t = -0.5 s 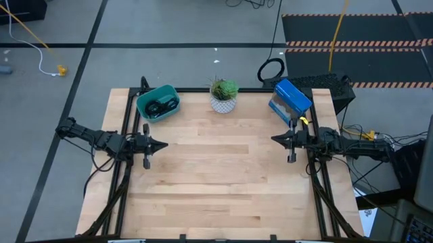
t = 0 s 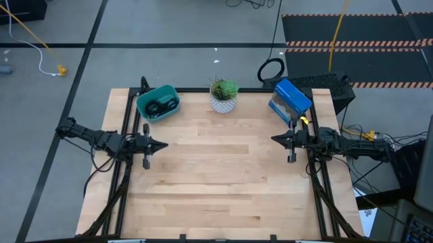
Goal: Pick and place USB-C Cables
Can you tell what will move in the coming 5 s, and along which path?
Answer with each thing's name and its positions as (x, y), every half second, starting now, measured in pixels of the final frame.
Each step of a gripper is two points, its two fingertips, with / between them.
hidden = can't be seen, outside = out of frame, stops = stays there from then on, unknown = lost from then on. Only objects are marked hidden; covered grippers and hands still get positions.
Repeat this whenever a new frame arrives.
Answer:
robot's left gripper: (168, 145)/(168, 145) (168, 148)/(168, 149) (169, 152)/(169, 152) (168, 158)/(168, 158) (169, 154)/(169, 154) (171, 147)/(171, 147) (171, 145)/(171, 145) stops

